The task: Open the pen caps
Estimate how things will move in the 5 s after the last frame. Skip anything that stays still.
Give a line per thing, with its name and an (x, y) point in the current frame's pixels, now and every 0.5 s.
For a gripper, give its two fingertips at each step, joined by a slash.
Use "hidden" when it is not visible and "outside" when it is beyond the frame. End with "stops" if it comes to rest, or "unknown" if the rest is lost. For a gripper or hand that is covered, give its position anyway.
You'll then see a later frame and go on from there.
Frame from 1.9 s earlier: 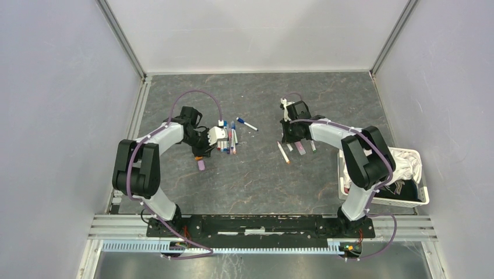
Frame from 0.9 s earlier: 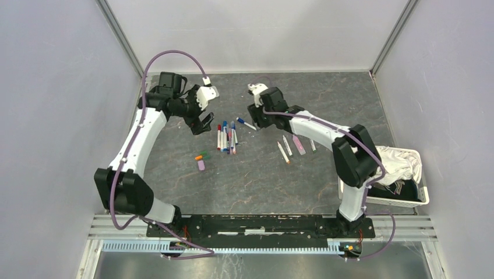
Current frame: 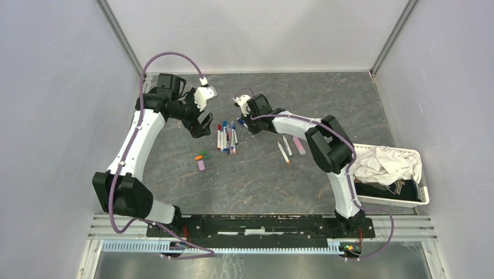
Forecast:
white marker body: (249, 126) (242, 142) (236, 157) (234, 163) (234, 163) (237, 164) (237, 165) (236, 166) (233, 166) (250, 171) (271, 145)
blue marker cap: (240, 121) (233, 137) (226, 152) (223, 159) (223, 159) (225, 160) hidden hidden hidden hidden hidden
robot's left gripper: (200, 116)/(210, 132) (207, 132)/(212, 150) (218, 145)/(217, 164) (220, 159)/(220, 163) (222, 162)/(221, 166) (203, 148)/(202, 149) (207, 153)/(206, 159) (225, 158)/(220, 173) (224, 164)/(223, 164) (199, 148)/(198, 149) (209, 156)/(208, 157)
robot's right gripper: (251, 129)/(251, 129) (248, 136)/(248, 136) (238, 161)/(238, 161) (235, 163)/(235, 163) (228, 169)/(228, 169) (239, 170)/(239, 170) (244, 172)/(244, 172) (228, 171)/(228, 171) (224, 171)/(224, 171) (242, 177)/(242, 177) (266, 142)/(266, 142)

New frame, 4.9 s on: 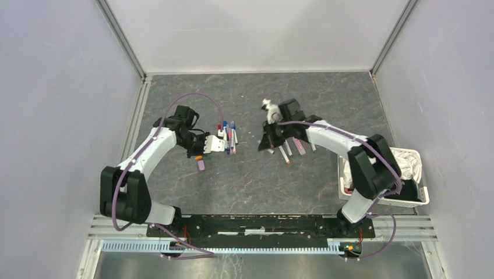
white marker body: (267, 146) (302, 133) (306, 139) (306, 139) hidden hidden hidden hidden hidden hidden hidden
slim white and blue pen: (232, 137) (232, 137) (232, 137) (232, 137) (233, 137) (235, 137) (238, 136) (242, 138) stops
robot's left gripper: (208, 154)/(208, 155) (214, 163)/(213, 168) (214, 149)/(213, 167) (206, 114)/(214, 135) (195, 115)/(208, 132) (197, 116)/(209, 132) stops
robot's right gripper: (259, 149)/(260, 149) (299, 131)/(299, 131) (304, 136)/(307, 135) (290, 130)/(306, 126) (242, 132)/(250, 127) (236, 137)/(242, 134) (243, 134)/(247, 132) (241, 125)/(245, 123) (243, 133)/(248, 131) (236, 127)/(240, 126) (237, 132)/(239, 131)

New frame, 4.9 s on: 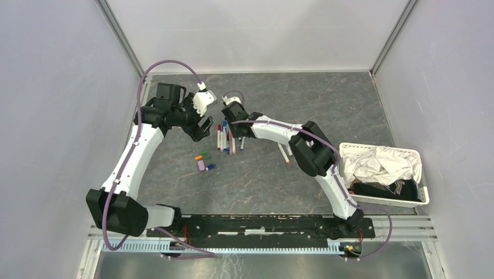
white marker body: hidden hidden (240, 124) (228, 158) (221, 163) (222, 163) (241, 166) (265, 159) (288, 142) stops
blue marker cap: hidden hidden (234, 115) (217, 152) hidden hidden hidden hidden hidden hidden (208, 160)
robot's left gripper: (198, 118)/(209, 133) (198, 118)/(209, 134) (203, 128)/(211, 147) (209, 133)/(210, 155) (213, 158)/(211, 164) (213, 162)/(213, 162) (202, 154)/(202, 154) (209, 153)/(209, 154) (212, 156)/(212, 159) (210, 155)/(211, 162) (209, 124)/(212, 139)
robot's right gripper: (236, 132)/(239, 131) (237, 131)/(240, 130) (239, 124)/(239, 124) (227, 158)/(227, 158) (220, 163)/(220, 163) (213, 165)/(214, 164) (230, 171)/(230, 171) (276, 141)/(276, 141) (288, 139)/(289, 139) (287, 138)/(292, 137) (248, 132)/(259, 127)

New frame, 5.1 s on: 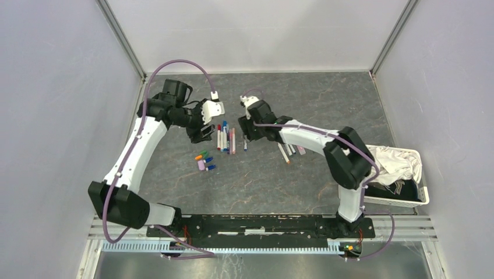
slim white and blue pen: (245, 139) (246, 138) (248, 136) (247, 136) (241, 149) (236, 162) stops
translucent blue pen cap: hidden hidden hidden (236, 126) (230, 141) (225, 157) hidden hidden hidden hidden hidden
robot's left gripper: (208, 123)/(212, 138) (201, 110)/(212, 130) (209, 124)/(216, 143) (212, 139)/(214, 160) (216, 145)/(214, 165) (224, 154)/(222, 164) (221, 157)/(219, 165) (221, 161)/(220, 163) stops
robot's right gripper: (245, 136)/(256, 130) (245, 140)/(252, 137) (252, 138)/(252, 138) (244, 137)/(244, 137) (239, 157)/(239, 157) (233, 164)/(233, 164) (232, 164)/(232, 164) (223, 168)/(225, 164) (223, 172)/(224, 170) (221, 164)/(221, 164) (223, 166)/(223, 166)

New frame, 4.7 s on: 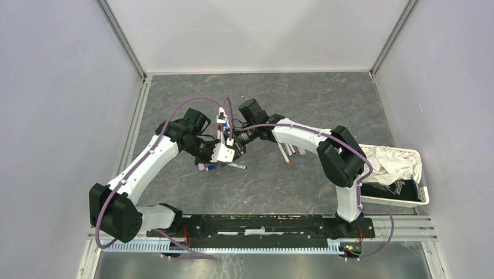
slim white and blue pen: (235, 165) (234, 165) (233, 164) (229, 166) (252, 179) (257, 179) (240, 169) (233, 166) (230, 164) (232, 164) (233, 161)
robot's right gripper: (221, 165)/(222, 164) (222, 166)/(222, 166) (220, 166)/(221, 165) (216, 170)/(216, 170) (226, 168)/(226, 167) (251, 187)/(251, 186) (223, 170)/(223, 170) (219, 171)/(219, 170) (212, 167)/(212, 167) (225, 166)/(225, 165) (216, 169)/(216, 168)

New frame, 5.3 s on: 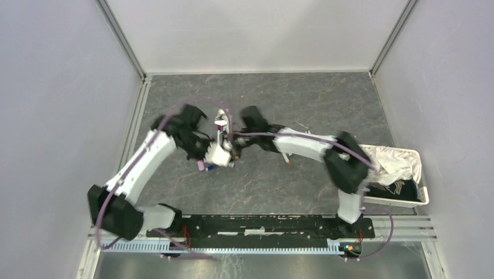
slim white and blue pen: (225, 161) (253, 153) (281, 145) (290, 144) (293, 144) stops
white marker with peach cap: hidden hidden (234, 141) (234, 141) (234, 141) (234, 141) (234, 141) (234, 141) (236, 140) (246, 140) (245, 133)
robot's left gripper: (207, 155)/(206, 157) (205, 148)/(205, 149) (214, 156)/(214, 157) (216, 158)/(216, 163) (215, 145)/(218, 163) (183, 107)/(199, 119) (171, 106)/(190, 113) (169, 105)/(189, 110) (169, 107)/(189, 112) (174, 108)/(194, 114) (207, 134)/(212, 153)
robot's right gripper: (218, 166)/(219, 165) (251, 183)/(251, 183) (278, 147)/(279, 146) (290, 143)/(291, 143) (291, 143)/(295, 141) (284, 132)/(293, 129) (239, 134)/(244, 131) (232, 135)/(236, 133) (236, 137)/(238, 136) (249, 144)/(249, 144) (243, 144)/(243, 144)

